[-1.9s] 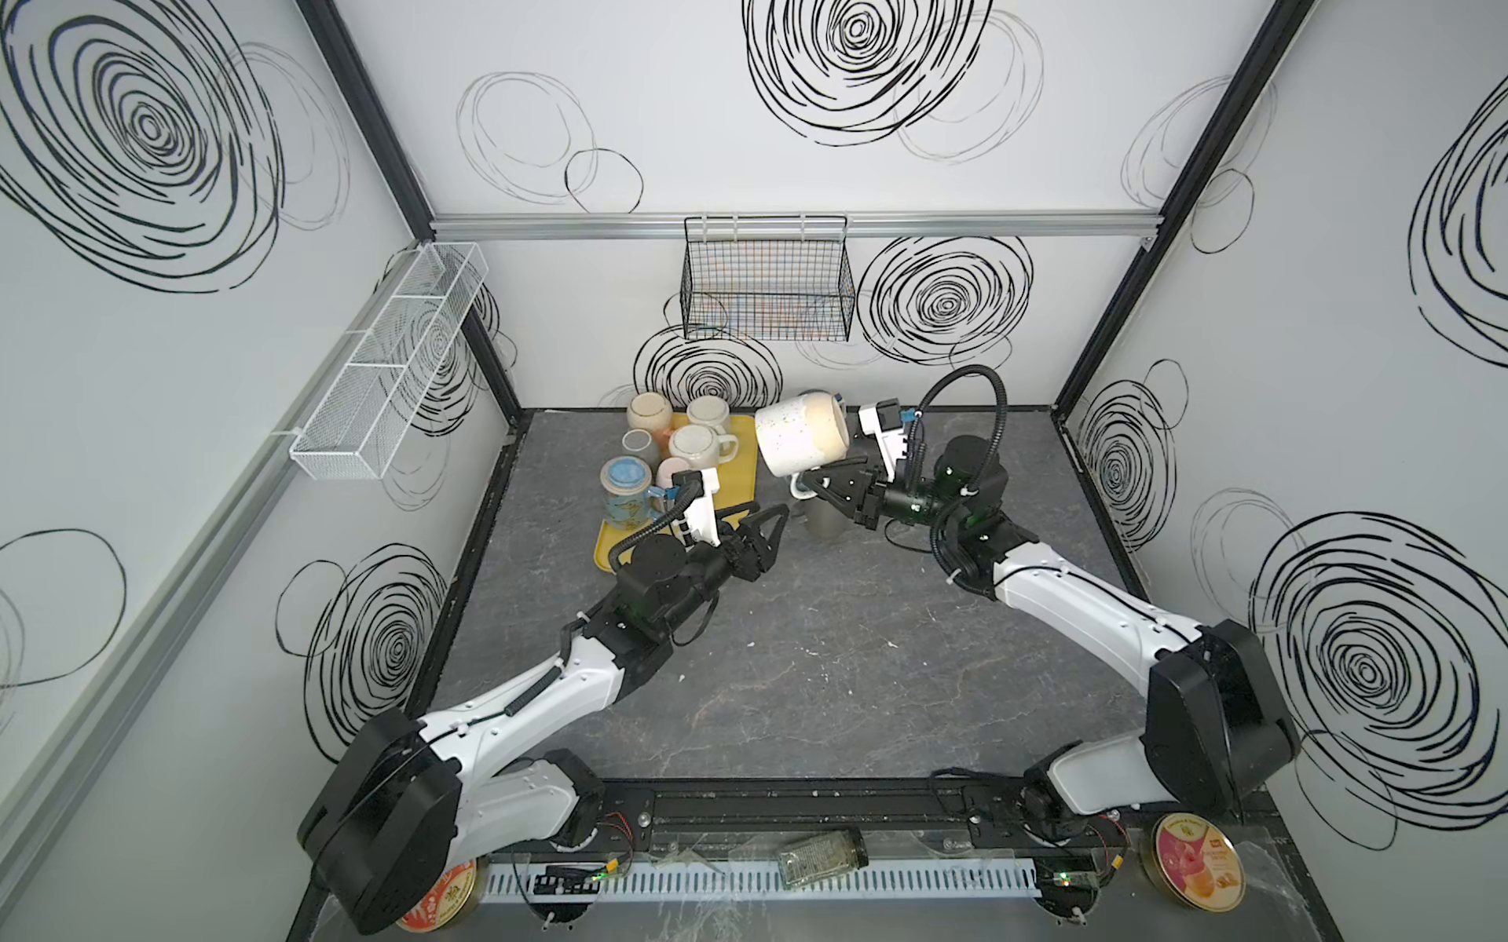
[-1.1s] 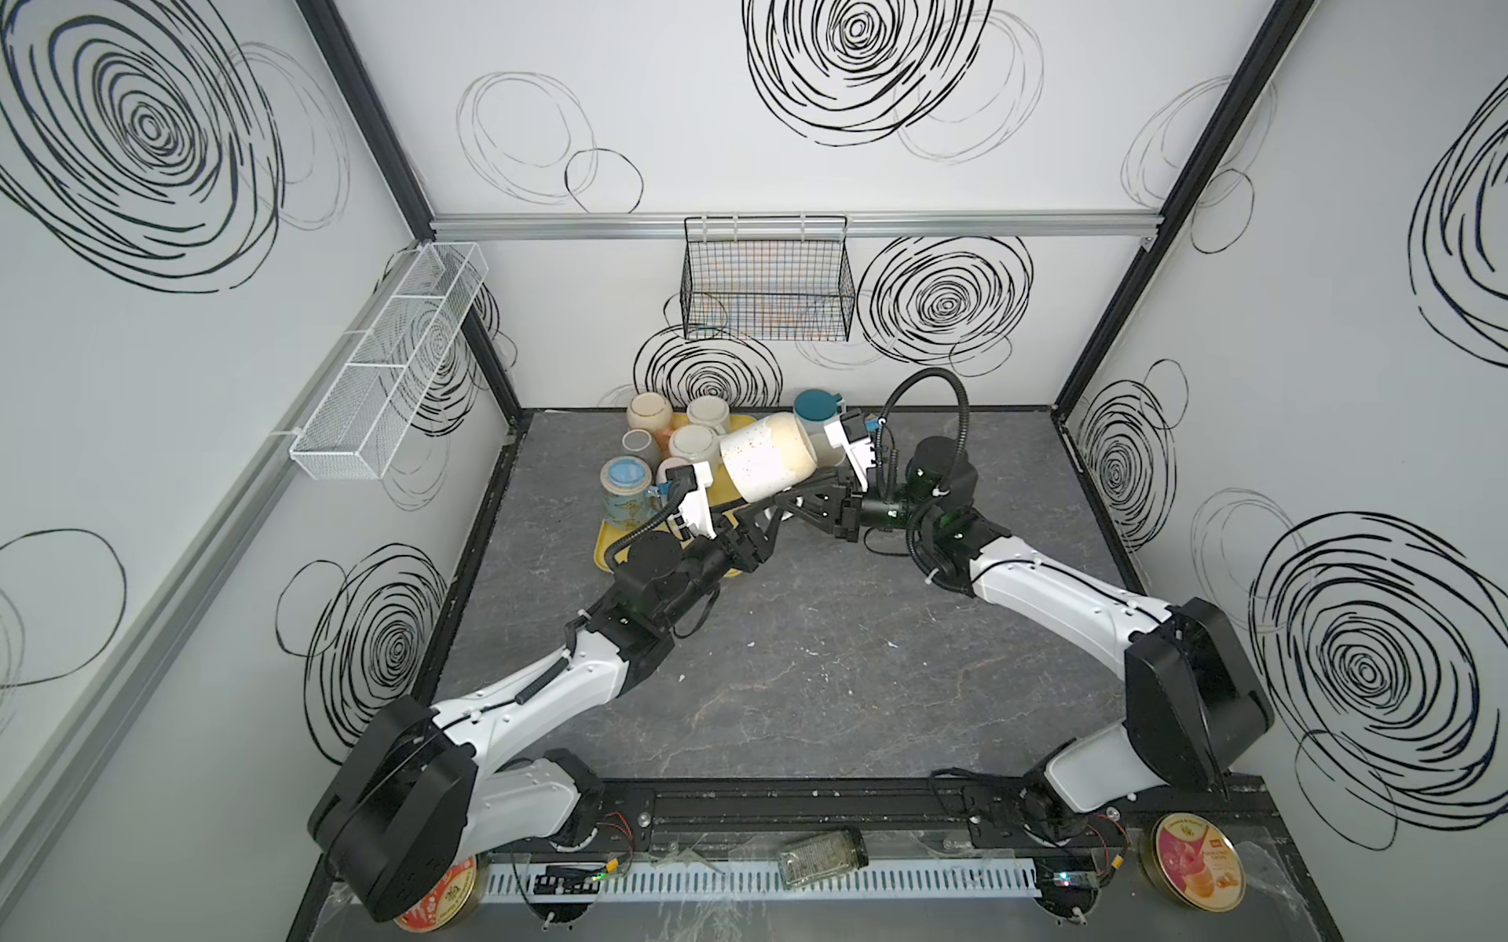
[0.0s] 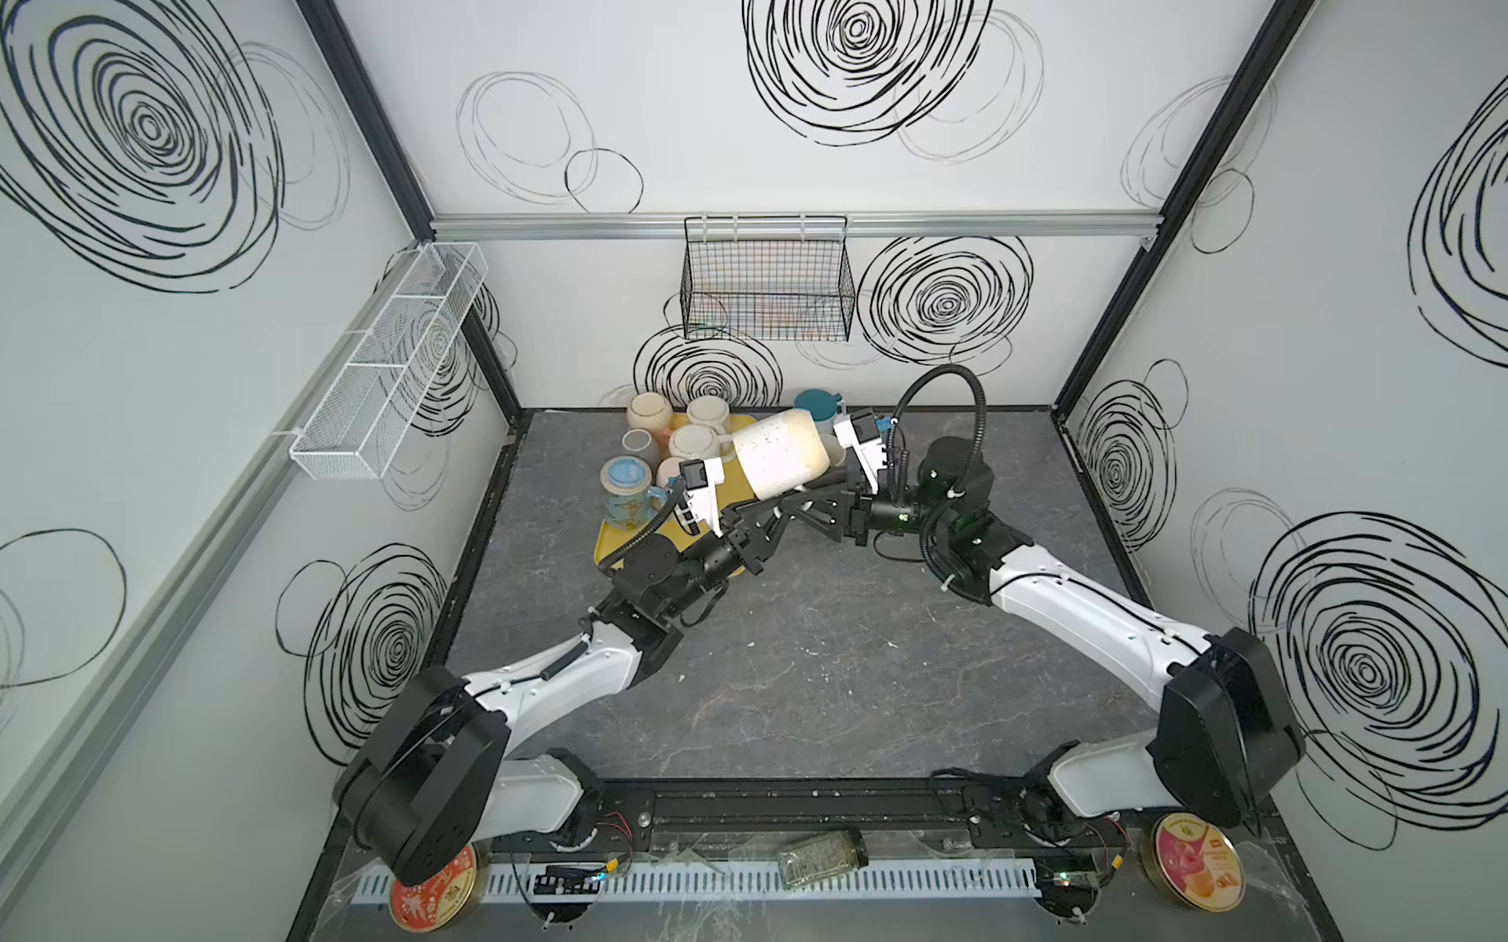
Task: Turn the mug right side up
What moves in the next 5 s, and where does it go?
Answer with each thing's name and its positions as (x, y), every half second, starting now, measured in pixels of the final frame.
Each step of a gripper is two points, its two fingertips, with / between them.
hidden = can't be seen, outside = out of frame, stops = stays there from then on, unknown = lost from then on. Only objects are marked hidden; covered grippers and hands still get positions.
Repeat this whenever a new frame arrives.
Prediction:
cream speckled mug: (780, 457) (812, 476) (844, 495) (841, 530) (835, 541) stops
robot's left gripper: (793, 496)/(797, 499) (820, 509)/(825, 511) (823, 524)/(830, 528) (810, 538)/(815, 546) (799, 543)/(802, 552) (796, 530)/(802, 547) (794, 510)/(805, 534) (702, 490)/(725, 507) (605, 540)/(637, 538) stops
robot's right gripper: (784, 504)/(788, 490) (835, 500)/(854, 491) (916, 492)/(944, 491) (910, 503)/(936, 503) (896, 522)/(920, 524) (887, 526)/(908, 528) (884, 523)/(906, 523) (811, 500)/(834, 491) (718, 500)/(742, 486) (702, 509)/(724, 493) (700, 509)/(708, 501)

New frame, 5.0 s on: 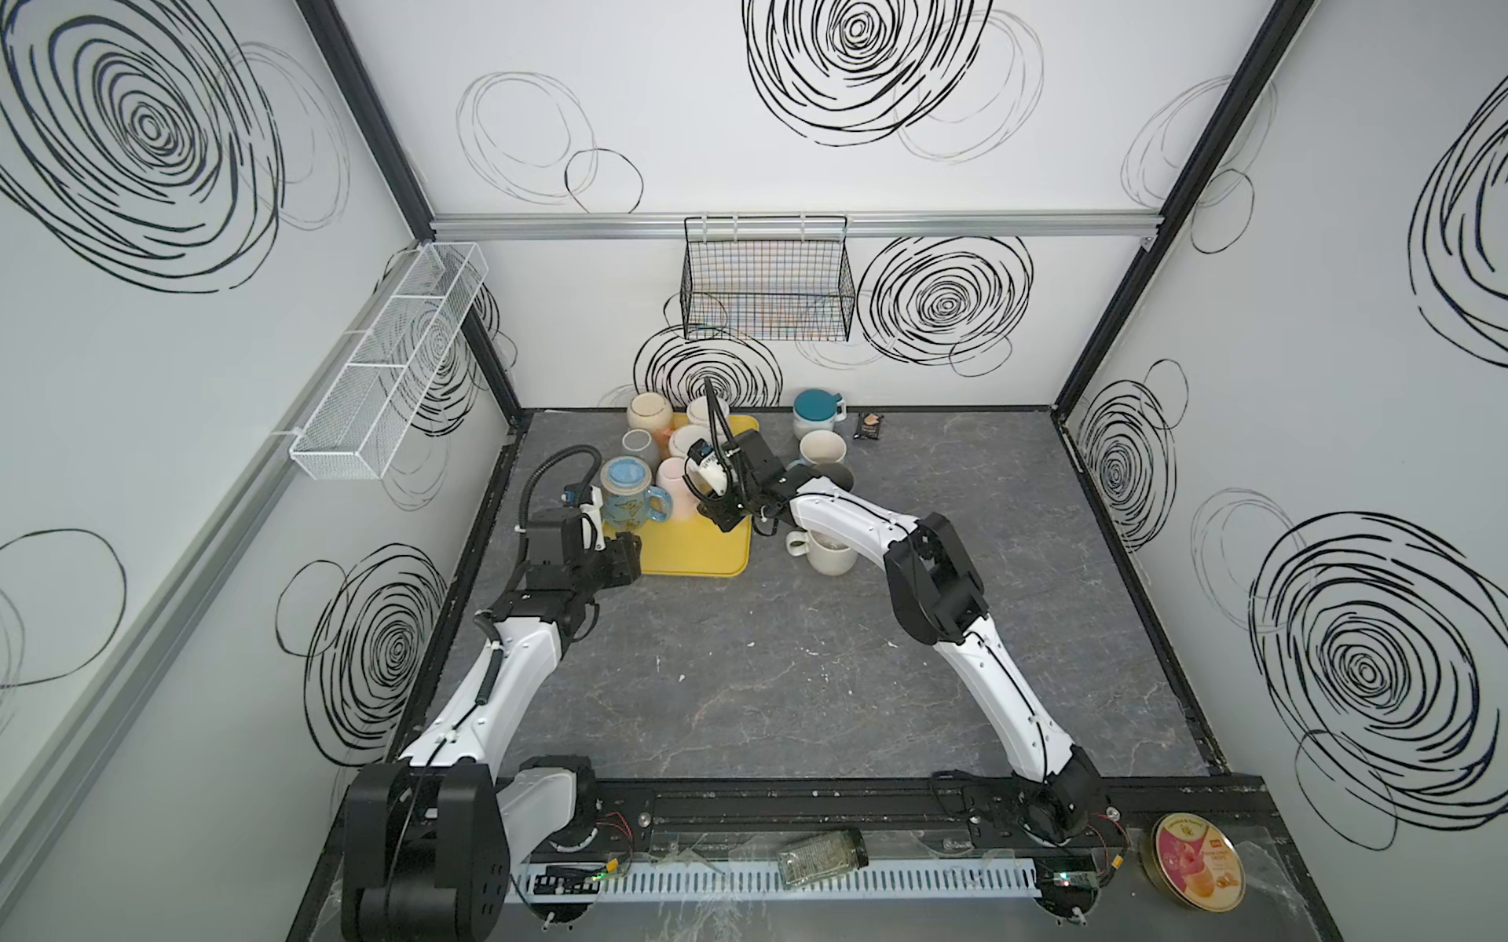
pink mug: (681, 487) (702, 502) (707, 504) (705, 500) (711, 502) (722, 495) (738, 457) (770, 414) (778, 410) (757, 426) (740, 439)
robot's left gripper: (608, 548)/(639, 542) (608, 548)/(639, 542) (615, 549)/(645, 543) (620, 545)/(649, 539) (631, 550)/(661, 546) (656, 555)/(685, 553) (672, 546)/(703, 544) (712, 522)/(745, 526) (713, 491)/(751, 504) (712, 469)/(741, 486) (723, 475)/(743, 491)
robot's right gripper: (699, 510)/(707, 502) (722, 530)/(728, 524) (723, 533)/(741, 516) (714, 517)/(726, 506) (722, 514)/(726, 510) (738, 523)/(742, 519) (754, 478)/(758, 475) (780, 442)/(783, 440) (786, 441)/(788, 438) (776, 452)/(777, 448) (756, 476)/(756, 471)

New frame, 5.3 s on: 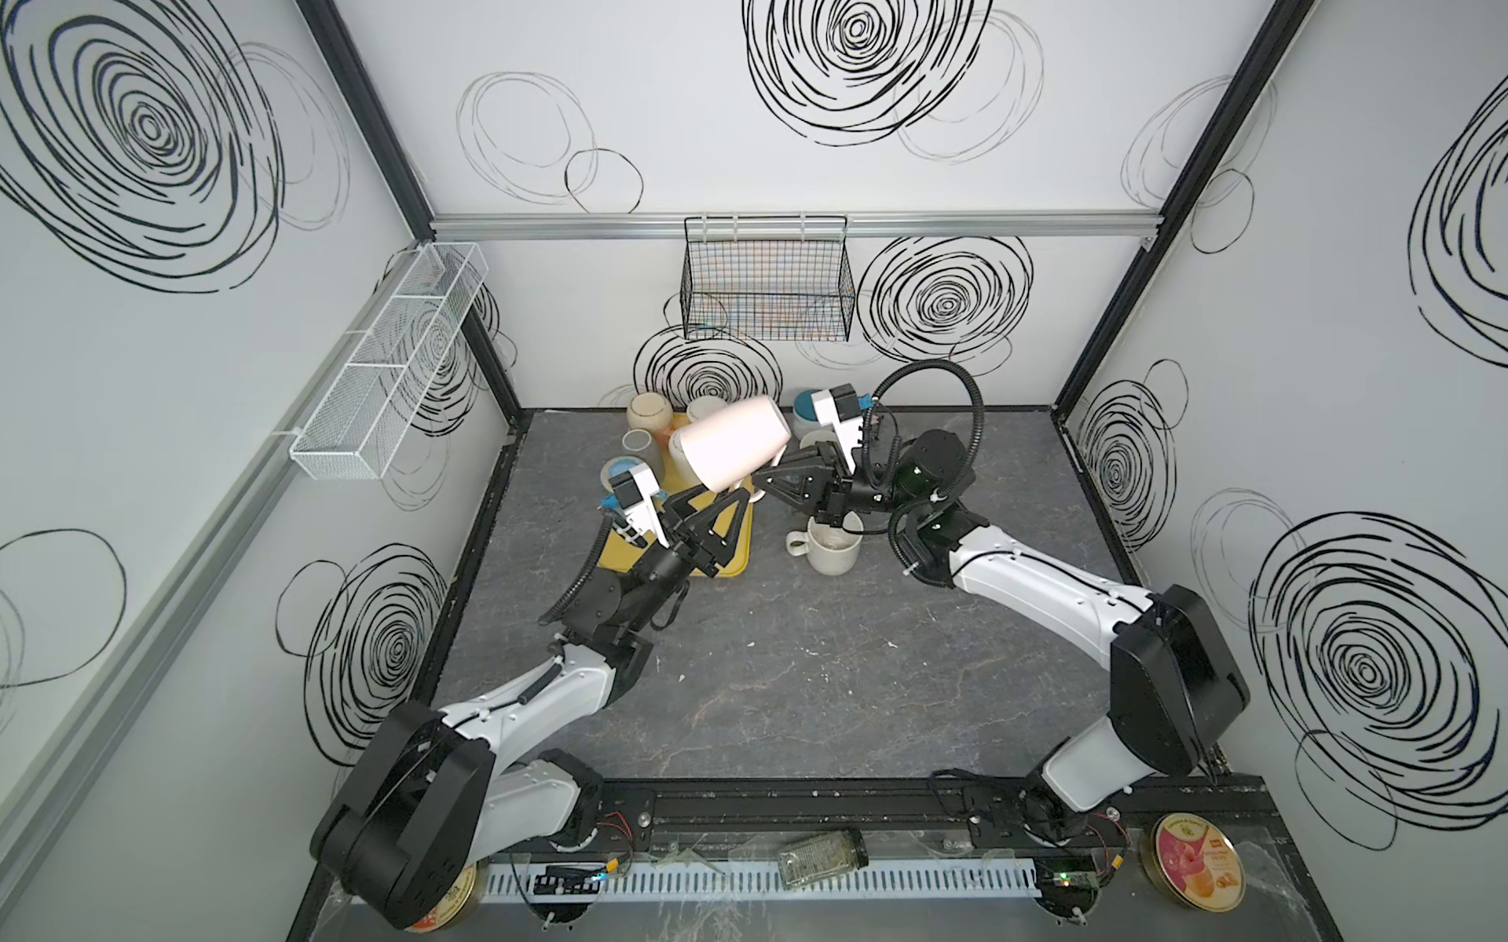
pink mug: (733, 445) (722, 457) (718, 455) (734, 452) (819, 489) (857, 553) (849, 577) (841, 583) stops
robot's left gripper: (729, 476)/(745, 489) (740, 481)/(745, 488) (730, 486)/(732, 490) (733, 475)/(738, 478) (800, 517)/(806, 522) (833, 564)/(837, 572) (812, 589)/(815, 596) (804, 591)/(806, 598) (802, 581)/(807, 598) (801, 561)/(812, 587) (740, 500)/(765, 530)
robot's right gripper: (752, 479)/(752, 475) (741, 492)/(740, 487) (746, 491)/(748, 471) (814, 440)/(836, 419) (856, 445)/(888, 434) (911, 441)/(947, 438) (913, 451)/(948, 450) (913, 456)/(947, 454) (914, 456)/(948, 454) (911, 458)/(945, 456) (869, 473)/(900, 467)

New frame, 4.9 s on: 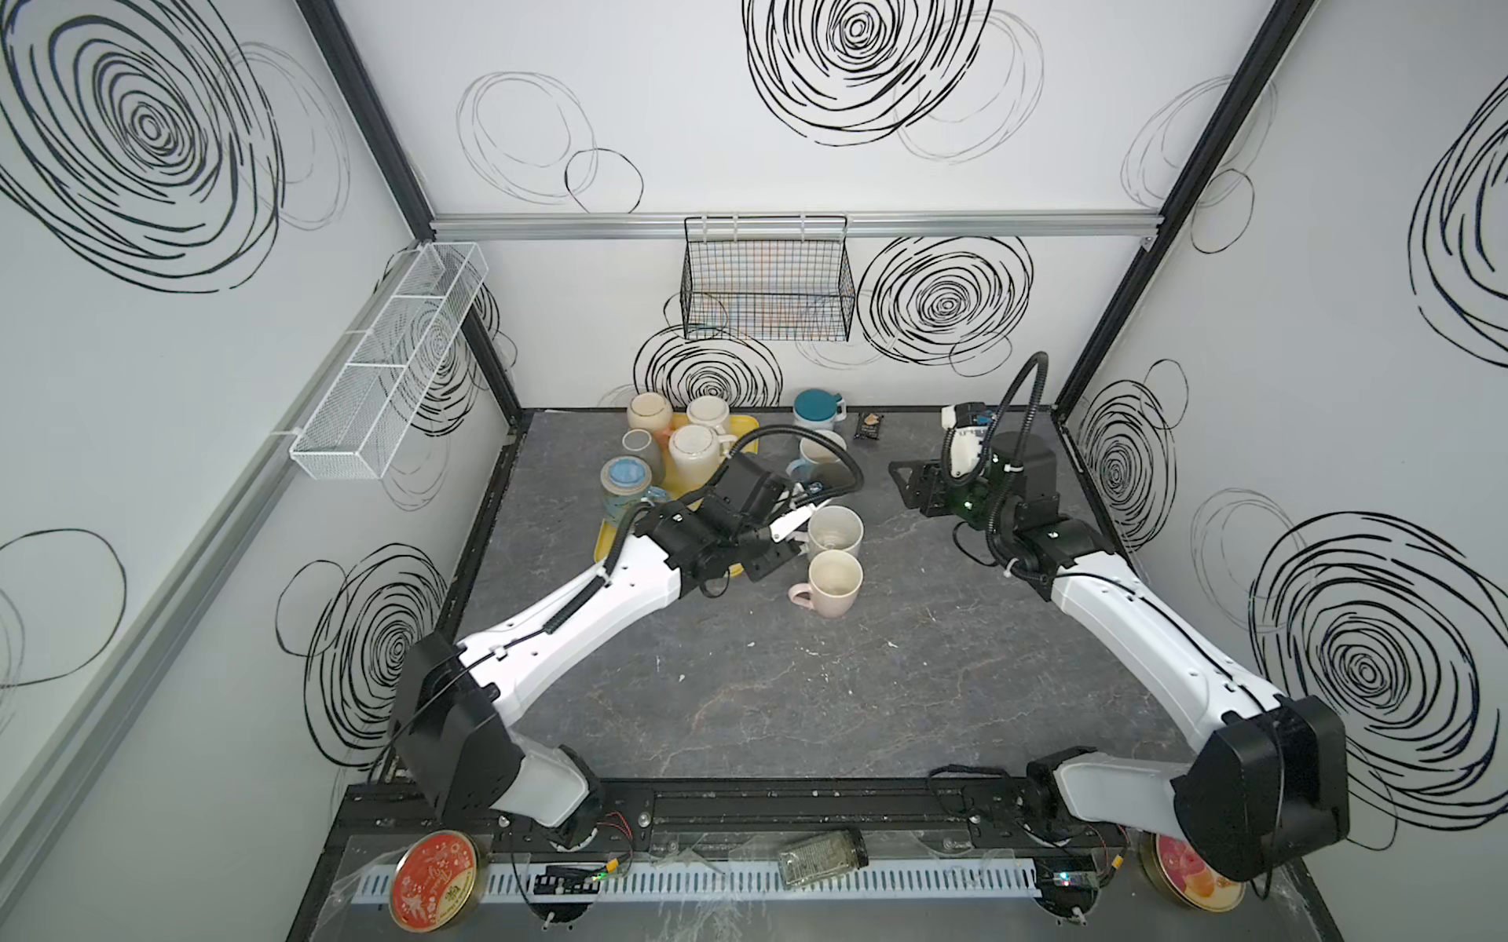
blue butterfly mug: (629, 492) (629, 492) (629, 492) (632, 492) (653, 502) (681, 508) (700, 509) (699, 509) (709, 509) (709, 483) (709, 497)
robot's left gripper: (769, 512)/(788, 542) (586, 463)/(634, 465) (553, 446)/(591, 435) (597, 465)/(621, 456) (627, 479)/(648, 472) (663, 484)/(682, 479) (674, 488)/(694, 483) (646, 500)/(672, 493) (623, 513)/(647, 503) (630, 527)/(653, 516) (632, 529)/(657, 517)
robot's right gripper: (888, 467)/(919, 464) (789, 489)/(817, 478) (733, 503)/(759, 490) (719, 515)/(743, 502) (712, 521)/(736, 508) (707, 518)/(729, 501) (717, 519)/(722, 514) (715, 518)/(721, 512) (725, 527)/(731, 522) (717, 497)/(723, 493) (723, 522)/(730, 518)

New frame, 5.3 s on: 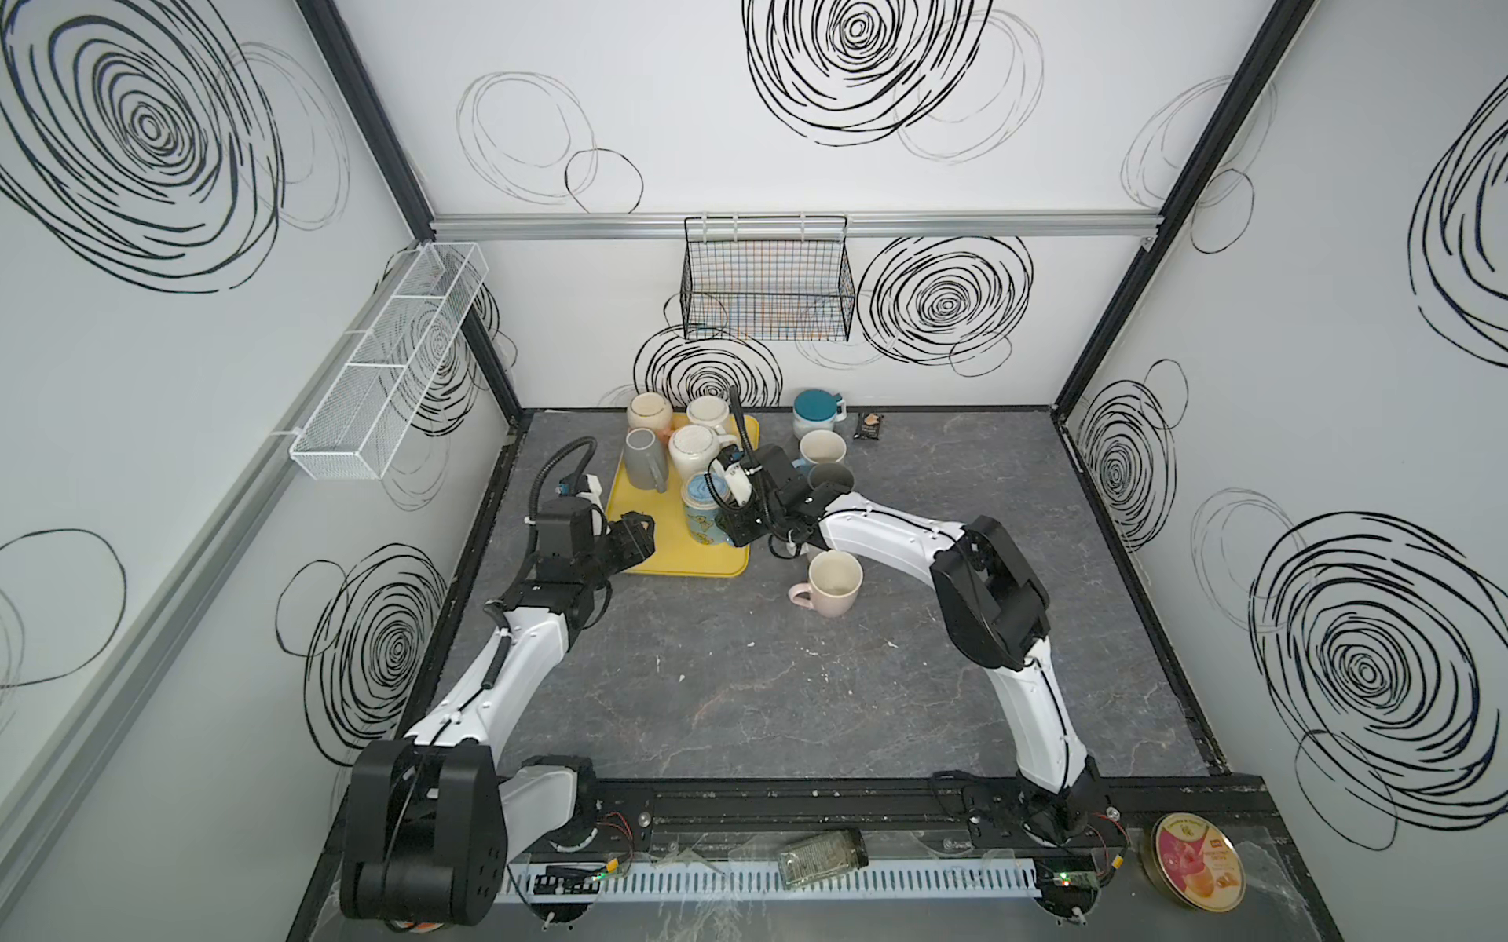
blue butterfly mug: (709, 506) (702, 509) (697, 511) (697, 510) (684, 494) (661, 458) (637, 422) (638, 405) (651, 398) (661, 406) (727, 388)
robot's left gripper: (625, 534)/(652, 522) (625, 523)/(656, 509) (682, 533)/(709, 525) (688, 532)/(715, 525) (684, 527)/(693, 525) (656, 531)/(665, 527) (629, 457)/(637, 454) (640, 435)/(644, 435) (657, 435)/(660, 437) (666, 439)/(669, 441) (680, 449)/(690, 453)
robot's right gripper: (716, 523)/(729, 516) (696, 525)/(712, 518) (747, 493)/(764, 487) (753, 501)/(770, 494) (752, 502)/(769, 495) (751, 493)/(768, 486) (741, 456)/(754, 447) (710, 462)/(713, 451) (692, 445)/(690, 432) (683, 444)/(681, 442) (729, 433)/(729, 429)

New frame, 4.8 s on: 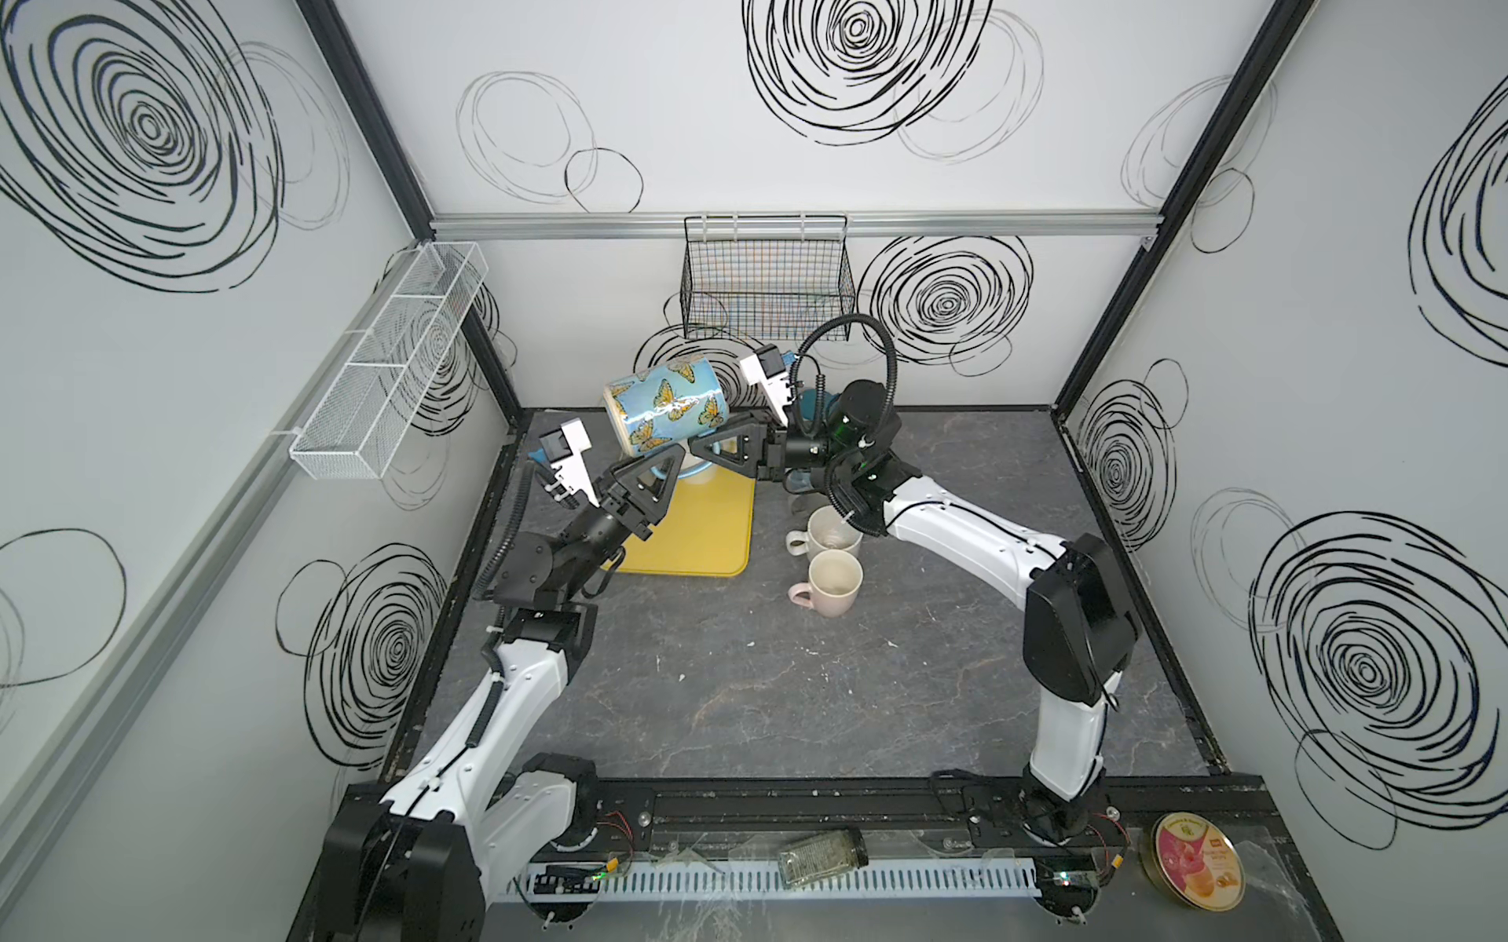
blue butterfly mug: (667, 410) (795, 363) (900, 380) (893, 440) (881, 454) stops
robot's left gripper: (675, 443)/(681, 447) (683, 443)/(694, 448) (702, 452)/(714, 452) (716, 476)/(730, 472) (726, 477)/(738, 473) (714, 485)/(728, 481) (659, 484)/(674, 477) (617, 446)/(639, 437) (625, 459)/(648, 450) (638, 465)/(658, 457) (649, 480)/(660, 475)
robot's right gripper: (694, 445)/(693, 441) (807, 393)/(810, 390) (912, 402)/(919, 399) (911, 463)/(917, 458) (891, 461)/(897, 453) (890, 460)/(909, 435) (904, 455)/(924, 431) (897, 449)/(917, 425) (870, 444)/(894, 424) (765, 464)/(784, 443) (734, 494)/(751, 473)

